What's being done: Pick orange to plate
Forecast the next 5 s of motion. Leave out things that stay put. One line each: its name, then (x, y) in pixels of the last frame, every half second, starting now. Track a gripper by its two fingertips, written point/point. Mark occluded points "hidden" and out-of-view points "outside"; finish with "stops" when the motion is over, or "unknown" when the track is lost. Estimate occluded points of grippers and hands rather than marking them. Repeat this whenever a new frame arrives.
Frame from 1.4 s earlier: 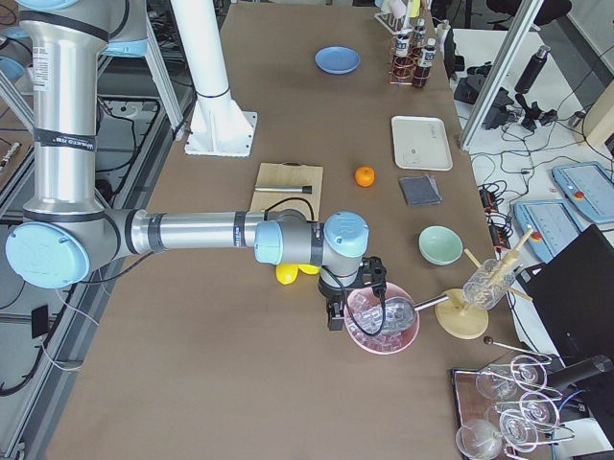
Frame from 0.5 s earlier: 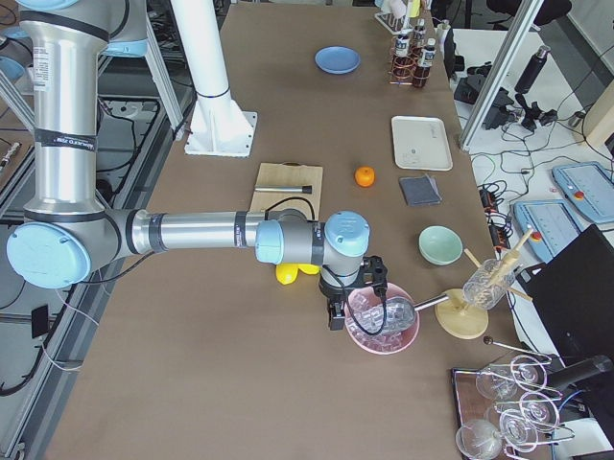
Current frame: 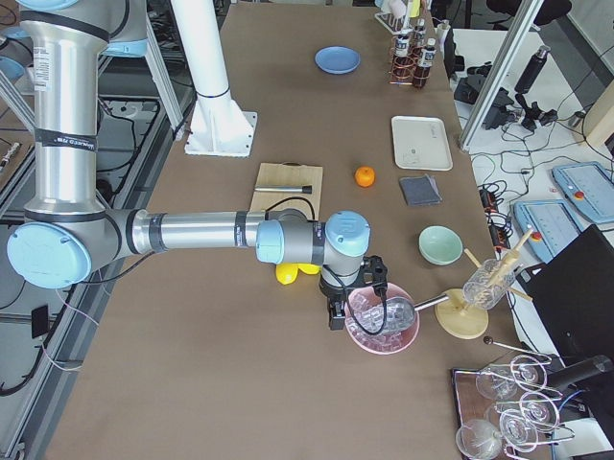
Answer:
blue plate: (337, 59) (337, 59) (337, 59) (337, 59) (337, 59) (337, 59) (337, 59) (337, 60) (337, 60) (336, 62) (331, 85)
robot's left gripper: outside outside outside outside outside/(337, 1) (342, 5)/(339, 14) (340, 32)/(339, 39) (337, 44)/(335, 51) (336, 49)/(335, 53) (337, 52)/(337, 52) (336, 63)/(336, 63)
robot's right gripper: (329, 291)/(333, 323) (329, 291)/(333, 323) (329, 291)/(333, 323) (328, 291)/(332, 324) (327, 290)/(331, 323) (328, 286)/(333, 318) (329, 282)/(335, 313) (329, 281)/(335, 311) (329, 280)/(336, 310) (331, 269)/(339, 298) (341, 220)/(350, 246)

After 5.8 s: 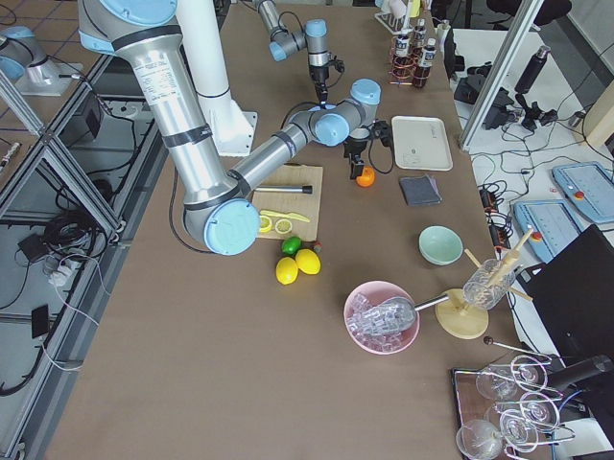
orange: (365, 176) (365, 176) (365, 176) (364, 175) (363, 172) (360, 166) (340, 137) (329, 131) (322, 133) stops
blue plate: (322, 122) (322, 127) (321, 133) stops
robot's left gripper: (322, 109)/(323, 109) (315, 119)/(315, 120) (314, 118)/(315, 120) (312, 113)/(317, 120) (313, 112)/(317, 120) (316, 109)/(321, 116) (330, 87)/(333, 94) (341, 72)/(343, 80) (344, 69)/(347, 77) (348, 62)/(350, 70) (360, 24)/(359, 34)
robot's right gripper: (346, 159)/(352, 179) (350, 152)/(355, 171) (357, 158)/(361, 177) (363, 163)/(367, 180) (363, 168)/(368, 185) (362, 164)/(365, 177) (345, 134)/(345, 147) (323, 123)/(323, 136) (320, 127)/(319, 140) (323, 122)/(323, 138) (349, 138)/(352, 156)

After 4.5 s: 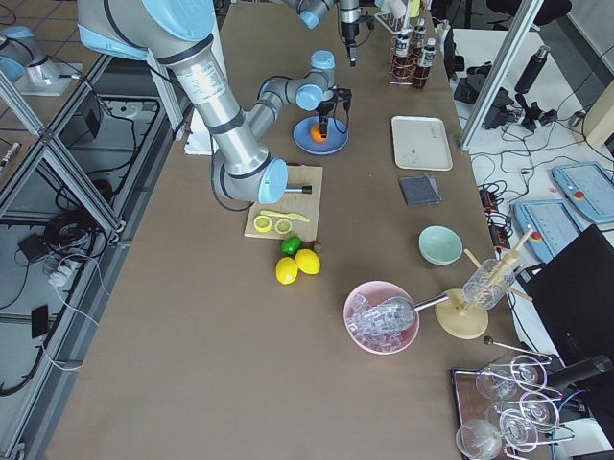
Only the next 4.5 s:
robot's left gripper: (347, 63)/(350, 71) (360, 26)/(359, 36) outside/(353, 2) outside stops
robot's right gripper: (323, 122)/(322, 138) (348, 135)/(350, 153) (361, 200)/(371, 223) (339, 262)/(350, 291) (326, 277)/(335, 307) (326, 276)/(336, 307) (325, 279)/(334, 310) (324, 283)/(332, 315) stops

